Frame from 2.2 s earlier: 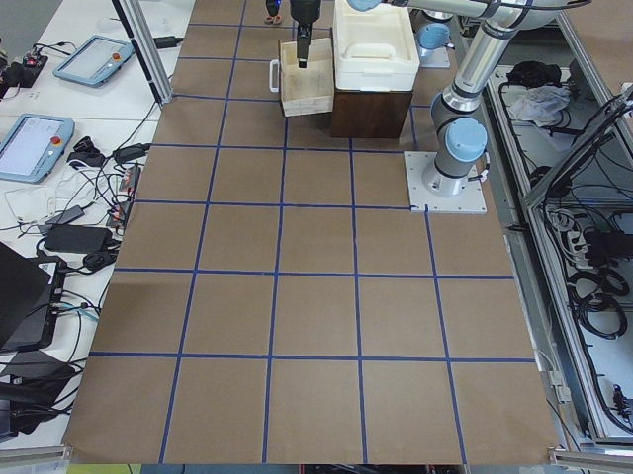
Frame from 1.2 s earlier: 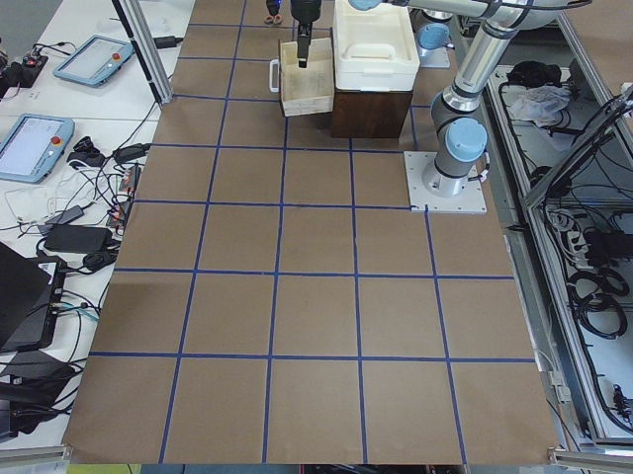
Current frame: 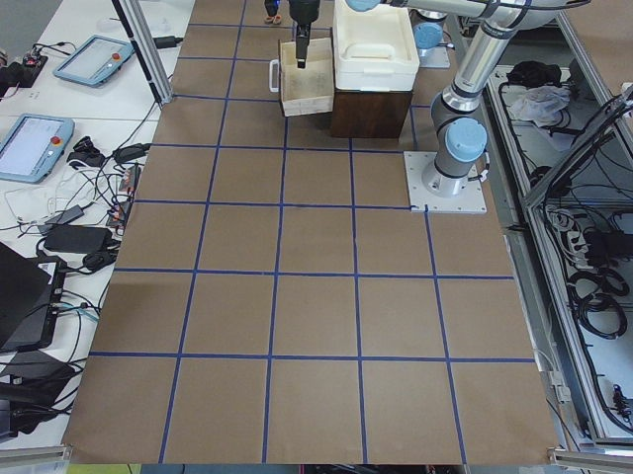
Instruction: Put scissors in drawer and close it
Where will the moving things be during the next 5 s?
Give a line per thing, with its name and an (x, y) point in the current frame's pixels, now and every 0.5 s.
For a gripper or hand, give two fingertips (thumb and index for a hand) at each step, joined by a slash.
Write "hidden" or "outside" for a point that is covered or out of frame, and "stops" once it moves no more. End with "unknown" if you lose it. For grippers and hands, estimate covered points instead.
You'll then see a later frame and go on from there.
robot's right gripper: outside outside outside outside outside (285, 5)/(266, 4) (281, 11)/(264, 10) (280, 13)/(265, 13) (279, 14)/(267, 14) (276, 14)/(270, 14) (271, 3)/(269, 3)

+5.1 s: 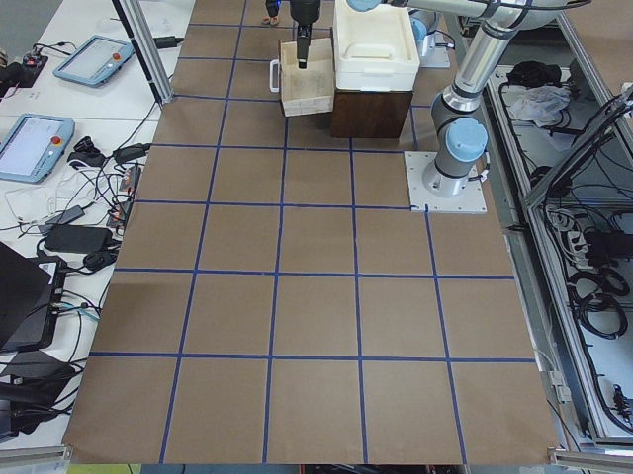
orange-handled scissors: (271, 18) (271, 18) (271, 18) (271, 17) (271, 16) (271, 15) hidden hidden hidden (276, 17) (286, 36)
robot's right gripper: (270, 2)/(270, 2) (272, 1)/(268, 1) (278, 7)/(261, 7) (280, 12)/(262, 12) (281, 15)/(264, 15) (278, 16)/(271, 16) (278, 10)/(270, 10) outside (277, 2)/(268, 2) (282, 20)/(273, 19) (294, 40)/(284, 40)

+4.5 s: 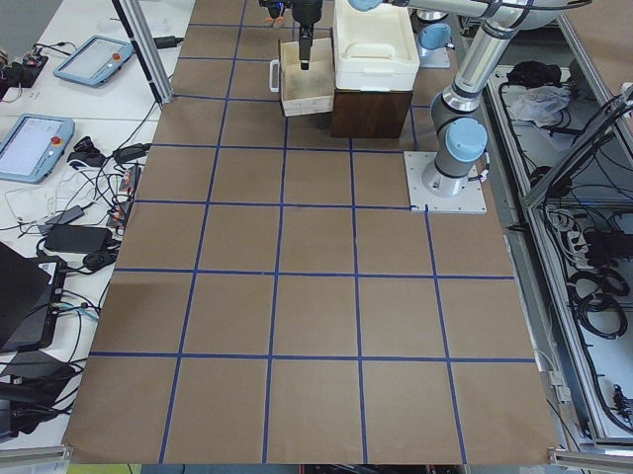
orange-handled scissors: (276, 17) (286, 37) (294, 52) (300, 63) (304, 70) (304, 73) stops
human hand: outside outside outside outside outside outside outside outside outside (98, 26)/(116, 18) (27, 32)/(23, 40)
robot's left gripper: (305, 70)/(307, 50) (307, 70)/(308, 50) (308, 72)/(309, 52) (314, 73)/(314, 53) (317, 74)/(315, 54) (318, 73)/(317, 53) (315, 74)/(313, 53) (293, 76)/(291, 54) (274, 75)/(273, 55) (258, 85)/(257, 67) (247, 89)/(245, 72)
robot's right gripper: (282, 20)/(273, 19) (294, 40)/(284, 40) (305, 54)/(296, 54) (309, 63)/(300, 64) (311, 69)/(302, 70) (314, 63)/(294, 64) (299, 37)/(280, 29) (283, 18)/(275, 4) (281, 0)/outside outside outside

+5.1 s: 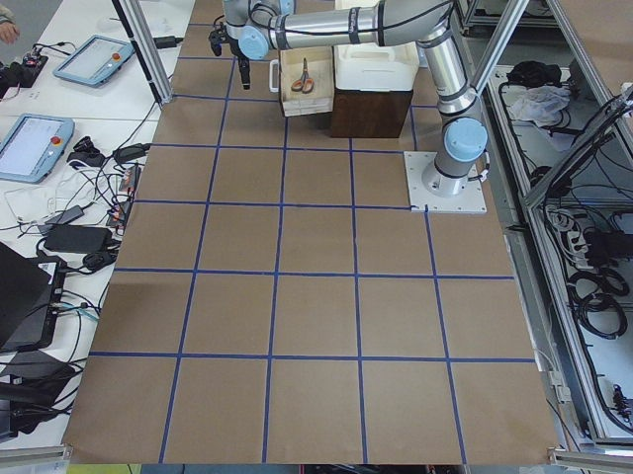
robot's left gripper: (247, 89)/(245, 72) (251, 91)/(249, 74) (258, 92)/(258, 75) (263, 93)/(264, 76) (267, 94)/(268, 77) (271, 92)/(271, 75) (272, 91)/(272, 74) (273, 91)/(273, 73) (275, 89)/(275, 72) (277, 88)/(277, 71) (281, 88)/(281, 71)

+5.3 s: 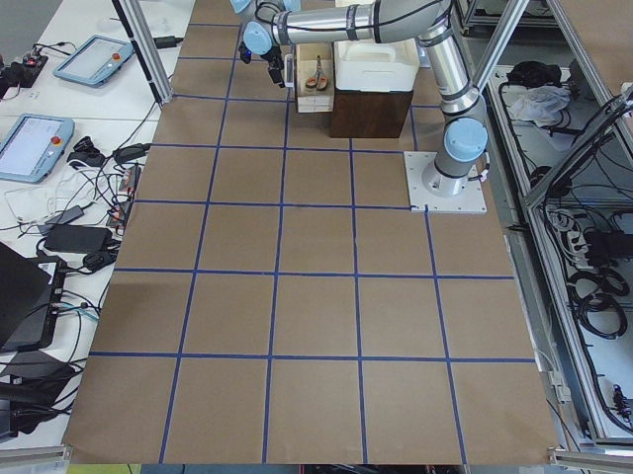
wooden drawer with white handle: (321, 74) (327, 74) (332, 74) (337, 73) (342, 73) (345, 73) (349, 73) (353, 73) (355, 73) stops
robot's left gripper: (284, 87)/(283, 70) (289, 88)/(289, 71) (294, 87)/(293, 70) (301, 88)/(300, 72) (304, 87)/(303, 70) (307, 87)/(306, 70) (312, 85)/(312, 69) (313, 85)/(313, 69) (318, 87)/(318, 71) stops

